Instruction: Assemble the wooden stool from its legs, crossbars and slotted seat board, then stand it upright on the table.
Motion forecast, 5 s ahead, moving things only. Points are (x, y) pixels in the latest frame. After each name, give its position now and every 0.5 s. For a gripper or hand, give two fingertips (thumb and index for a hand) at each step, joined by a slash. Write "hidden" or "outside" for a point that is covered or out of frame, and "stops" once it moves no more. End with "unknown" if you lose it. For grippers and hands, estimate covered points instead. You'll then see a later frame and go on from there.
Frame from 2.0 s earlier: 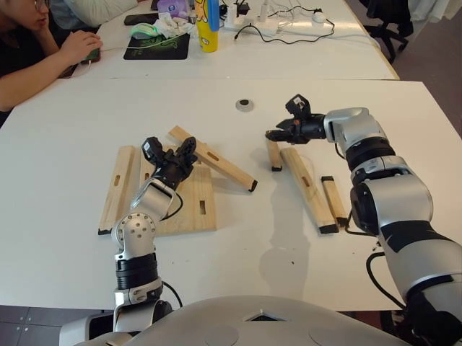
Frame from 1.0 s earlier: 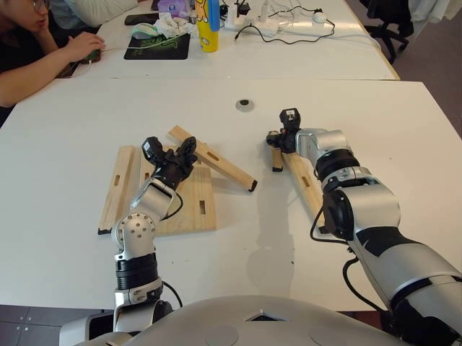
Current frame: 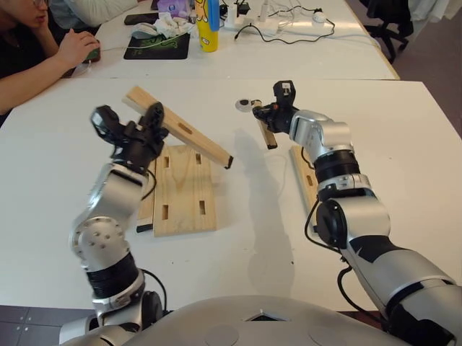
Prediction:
wooden stool leg: (179, 128) (126, 150) (129, 152) (119, 155) (127, 163) (126, 161) (129, 151) (121, 153) (111, 160) (101, 167) (108, 143)
short wooden crossbar: (264, 125) (334, 130) (341, 139) (347, 145) (357, 156) (357, 155) (344, 143) (338, 131) (344, 131) (352, 132) (348, 130)
slotted wooden seat board: (183, 188) (183, 188) (183, 188) (184, 188) (184, 187) (178, 185) (172, 180) (167, 182) (161, 189) (156, 196) (155, 197)
wooden stool leg: (147, 187) (147, 187) (147, 187) (147, 187) (146, 187) (142, 187) (137, 186) (131, 187) (125, 188) (119, 189) (118, 189)
wooden stool leg: (117, 190) (117, 190) (117, 190) (117, 190) (117, 190) (117, 190) (117, 190) (114, 190) (109, 190) (104, 190) (104, 190)
left gripper: (160, 103)/(155, 117) (108, 125)/(100, 136) (129, 130)/(107, 135) (119, 132)/(96, 137) (125, 137)/(104, 141) (123, 136)/(102, 139) (129, 124)/(108, 127) (120, 123)/(99, 128) (109, 128)/(88, 133) (100, 134)/(78, 139) (105, 108)/(84, 114)
right gripper: (253, 110)/(263, 108) (333, 113)/(344, 113) (342, 122)/(353, 122) (348, 129)/(359, 129) (359, 139)/(370, 140) (359, 138)/(370, 138) (344, 126)/(356, 126) (338, 113)/(350, 113) (344, 112)/(356, 113) (353, 114)/(365, 114) (349, 112)/(360, 112)
hand on the left: (72, 30)/(94, 35) (74, 37)/(91, 40) (75, 39)/(92, 41) (82, 41)/(99, 44) (85, 39)/(102, 42) (87, 42)/(103, 47) (87, 43)/(103, 49) (83, 42)/(99, 48) stops

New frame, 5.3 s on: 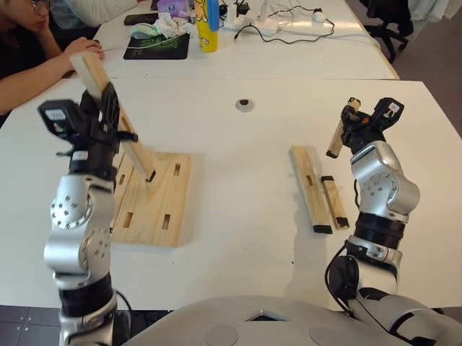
wooden stool leg: (115, 118) (115, 116) (102, 130) (94, 140) (84, 127) (76, 120) (83, 143) (92, 158) (95, 138) (89, 122) (139, 171)
short wooden crossbar: (344, 128) (333, 122) (332, 121) (335, 120) (337, 119) (339, 121) (342, 125) (341, 125) (328, 110) (326, 105) (325, 106)
slotted wooden seat board: (155, 197) (155, 197) (151, 197) (146, 196) (146, 196) (146, 196) (146, 196) (146, 196) (146, 196) (146, 196) (147, 188)
wooden stool leg: (104, 190) hidden hidden hidden (94, 192) (94, 192) (94, 192) (94, 192) hidden (94, 192) (94, 192)
left gripper: (110, 82)/(90, 89) (112, 85)/(93, 90) (99, 108)/(79, 114) (91, 123)/(71, 130) (80, 108)/(59, 114) (70, 99)/(48, 106) (79, 121)/(58, 128) (89, 134)/(68, 141) (90, 105)/(70, 114) (78, 81)/(59, 91) (136, 132)/(126, 139)
right gripper: (344, 110)/(355, 110) (333, 104)/(344, 104) (332, 102)/(343, 102) (335, 101)/(346, 101) (337, 100)/(348, 100) (339, 102)/(350, 102) (343, 107)/(354, 107) (341, 106)/(352, 106) (325, 91)/(337, 91) (323, 86)/(334, 86) (323, 87)/(334, 87)
hand on the left: (84, 41)/(101, 46) (84, 40)/(101, 46) (81, 41)/(98, 46) (81, 42)/(98, 46) (83, 41)/(100, 46) (85, 40)/(102, 44) (85, 39)/(102, 43) (84, 37)/(101, 40) (78, 33)/(97, 36) (73, 33)/(94, 38) (76, 37)/(94, 39)

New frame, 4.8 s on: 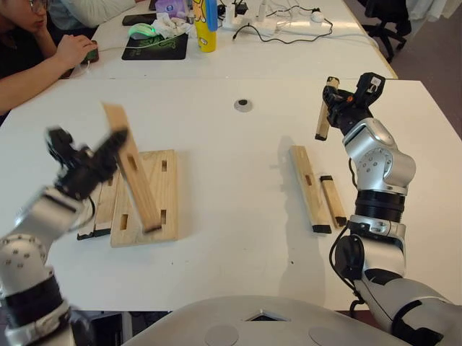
wooden stool leg: (133, 169) (149, 174) (165, 179) (154, 136) (164, 91) (189, 77) (186, 73) (110, 67) (69, 105) (70, 129) (77, 137)
short wooden crossbar: (327, 109) (323, 103) (319, 97) (283, 100) (235, 133) (217, 143) (228, 130) (250, 125) (278, 122) (289, 121) (289, 122)
slotted wooden seat board: (146, 196) (148, 175) (150, 154) (151, 146) stops
wooden stool leg: (110, 190) (113, 178) (116, 167) (118, 162) stops
left gripper: (128, 129)/(117, 136) (149, 137)/(139, 144) (170, 146)/(160, 152) (153, 96)/(139, 106) (160, 47)/(144, 57) (185, 39)/(169, 49) (180, 50)/(165, 60) (87, 47)/(77, 63) (49, 86)/(38, 100) (56, 112)/(44, 125) (62, 121)/(52, 135)
right gripper: (324, 90)/(336, 90) (320, 83)/(332, 83) (316, 77)/(328, 77) (273, 79)/(284, 76) (214, 117)/(223, 110) (195, 131)/(203, 123) (208, 117)/(217, 110) (233, 109)/(243, 104) (264, 104)/(275, 101) (277, 102)/(288, 100) (276, 103)/(288, 101)
hand on the left: (74, 36)/(92, 38) (78, 38)/(96, 40) (82, 40)/(99, 42) (85, 39)/(102, 43) (86, 39)/(102, 43) (85, 36)/(102, 38) (84, 36)/(101, 38) (75, 34)/(98, 36) (76, 36)/(98, 39) (82, 40)/(100, 44) (84, 41)/(102, 46)

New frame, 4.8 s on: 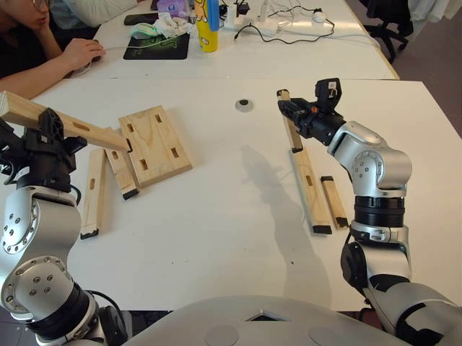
wooden stool leg: (66, 125) (87, 149) (87, 150) (94, 148) (103, 136) (113, 125) (123, 118) (159, 121) (204, 136) (223, 144) (222, 142)
short wooden crossbar: (290, 121) (287, 123) (287, 123) (286, 123) (284, 123) (282, 122) (280, 117) (272, 112) (263, 104) (261, 96) (264, 93)
slotted wooden seat board: (154, 144) (154, 144) (154, 144) (156, 141) (158, 139) (162, 136) (171, 134) (205, 141) (252, 162) (268, 172) (265, 170)
left gripper: (49, 108)/(39, 124) (73, 135)/(63, 146) (68, 135)/(62, 148) (76, 134)/(70, 147) (93, 122)/(80, 130) (109, 111)/(91, 116) (121, 105)/(104, 110) (160, 109)/(142, 113) (206, 125)/(188, 125) (227, 135)/(210, 132) (231, 124)/(210, 118)
right gripper: (278, 102)/(289, 100) (274, 104)/(286, 102) (274, 104)/(286, 101) (272, 105)/(284, 102) (271, 105)/(282, 102) (269, 103)/(280, 101) (267, 97)/(279, 95) (259, 91)/(271, 89) (251, 79)/(262, 77) (251, 68)/(263, 67) (254, 64)/(266, 63)
hand on the left: (84, 41)/(102, 46) (84, 40)/(101, 44) (79, 34)/(94, 30) (78, 34)/(93, 32) (80, 34)/(96, 36) (82, 35)/(100, 40) (86, 38)/(104, 42) (87, 36)/(105, 41) (86, 33)/(103, 38) (83, 31)/(100, 37) (82, 32)/(99, 37)

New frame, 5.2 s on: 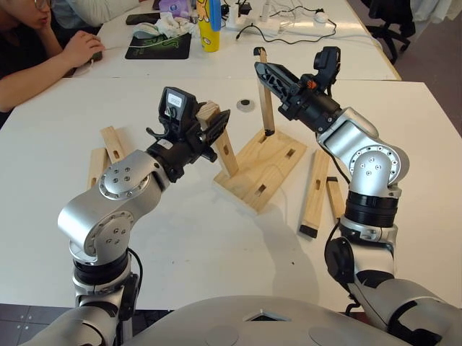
short wooden crossbar: (264, 92) (265, 86) (255, 57) (245, 28) (241, 9) (246, 6) (250, 8) (255, 11) (244, 18) hidden hidden
left gripper: (230, 110)/(204, 104) (223, 36)/(201, 29) (230, 33)/(213, 28) (236, 29)/(225, 28) (238, 34)/(229, 32) (234, 42)/(224, 36) (236, 39)/(226, 31) (235, 41)/(227, 31) (230, 38)/(223, 29) (202, 9)/(195, 7) (197, 0)/(189, 0)
right gripper: (255, 63)/(266, 63) (256, 57)/(268, 57) (247, 35)/(259, 35) (238, 13)/(249, 13) (239, 0)/(250, 0) (253, 0)/(262, 0) (263, 0)/(270, 0) (281, 0)/(285, 0) (286, 13)/(290, 9) (267, 71)/(272, 67) (266, 60)/(271, 55)

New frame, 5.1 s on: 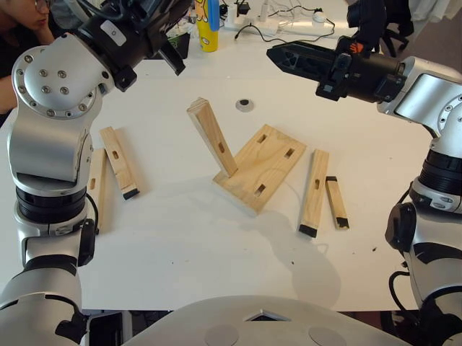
short wooden crossbar: hidden hidden hidden (231, 12) (232, 12) (234, 3) (255, 63) (261, 141) (253, 143) (250, 156) (247, 152)
left gripper: (198, 0)/(190, 0) (201, 3)/(196, 0) (203, 13)/(199, 5) (205, 23)/(202, 10) (206, 25)/(203, 11) (204, 13)/(185, 2) (140, 21)/(124, 16) (158, 98)/(148, 99) (185, 117)/(177, 117) (191, 120)/(184, 119) (197, 125)/(191, 122)
right gripper: (267, 53)/(272, 48) (260, 1)/(266, 0) (258, 3)/(263, 0) (256, 6)/(260, 0) (257, 9)/(260, 2) (258, 9)/(261, 2) (276, 77)/(285, 50) (284, 151)/(278, 132) (274, 154)/(267, 136) (273, 166)/(265, 151) (270, 164)/(262, 148)
hand on the left: outside (72, 35)/(88, 38) (74, 35)/(91, 39) (75, 35)/(93, 39) (76, 37)/(94, 40) (76, 34)/(93, 36) outside (77, 33)/(95, 36) stops

